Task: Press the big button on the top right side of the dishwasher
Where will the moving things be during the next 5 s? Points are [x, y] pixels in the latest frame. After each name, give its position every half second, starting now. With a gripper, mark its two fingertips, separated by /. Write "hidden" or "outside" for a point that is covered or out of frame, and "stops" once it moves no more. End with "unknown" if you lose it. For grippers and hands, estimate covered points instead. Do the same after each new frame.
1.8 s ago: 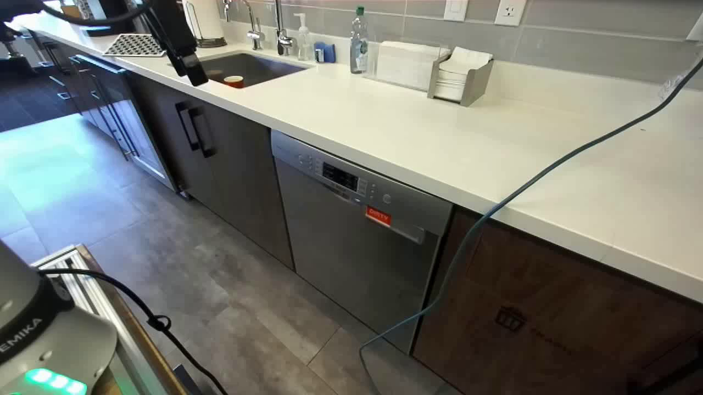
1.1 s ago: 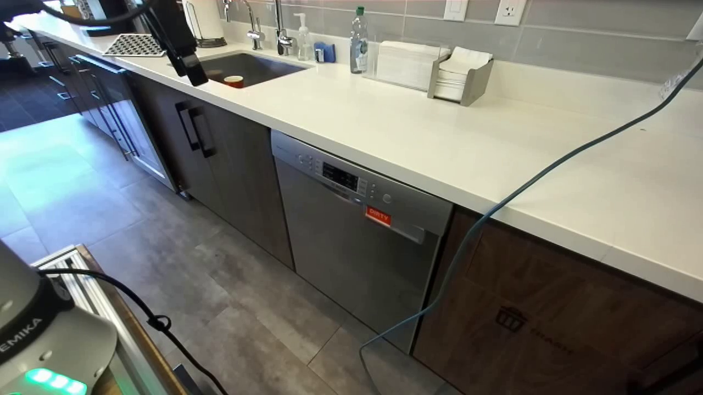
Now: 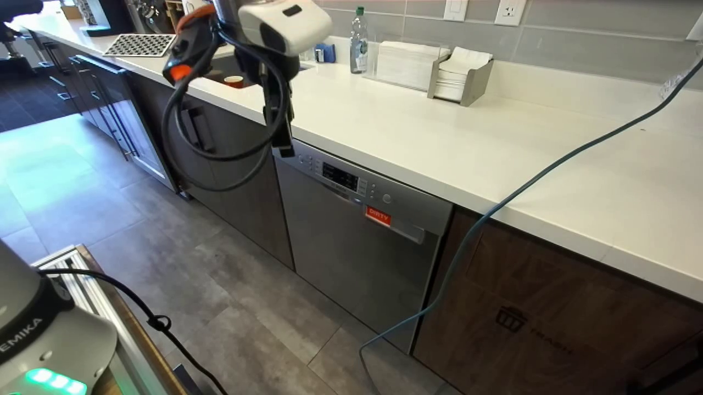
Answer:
gripper: [290, 155]/[291, 120] [313, 183]/[318, 145] [321, 186]/[327, 147] [331, 183]/[343, 143] [346, 204]/[356, 166] [361, 211]/[366, 193] [370, 201]/[370, 201] [376, 198]/[376, 197] [383, 200]/[383, 200] stops

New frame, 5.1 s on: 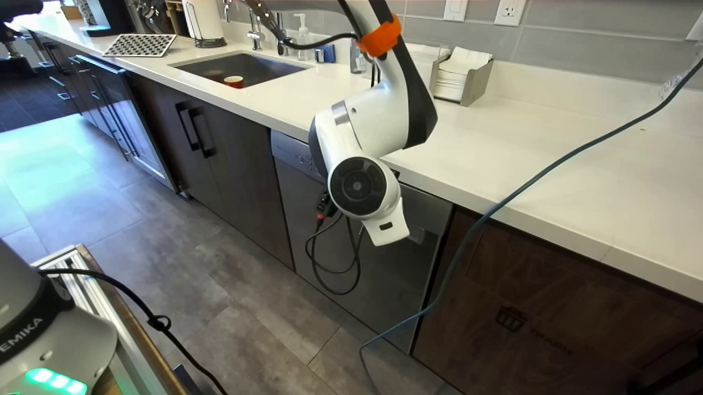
gripper: [386, 200]/[386, 200] [386, 200]/[386, 200] [386, 200]/[386, 200] [386, 200]/[386, 200] [386, 200]/[386, 200] [386, 200]/[386, 200] [386, 200]/[386, 200] [386, 200]/[386, 200] [395, 201]/[395, 201] [397, 208]/[401, 199] [385, 227]/[393, 198]

